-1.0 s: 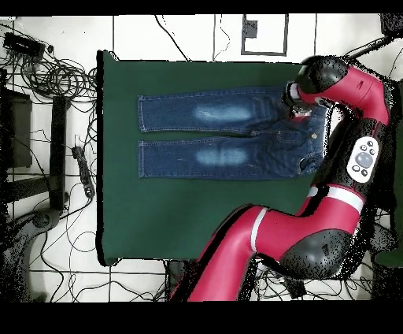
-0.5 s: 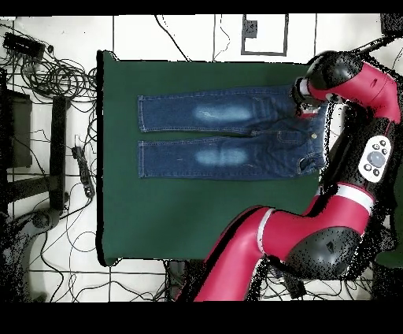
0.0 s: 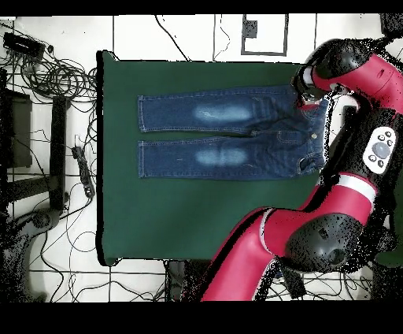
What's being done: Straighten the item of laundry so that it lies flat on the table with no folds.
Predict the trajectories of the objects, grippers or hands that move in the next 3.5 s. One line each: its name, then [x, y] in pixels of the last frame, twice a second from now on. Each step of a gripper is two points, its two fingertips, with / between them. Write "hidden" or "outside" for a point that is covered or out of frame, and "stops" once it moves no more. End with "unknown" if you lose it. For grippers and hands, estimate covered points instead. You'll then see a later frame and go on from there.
gripper: [296, 104]/[296, 104] [294, 93]/[294, 93] [295, 88]/[295, 88] [303, 84]/[303, 84] [308, 86]/[308, 86] stops

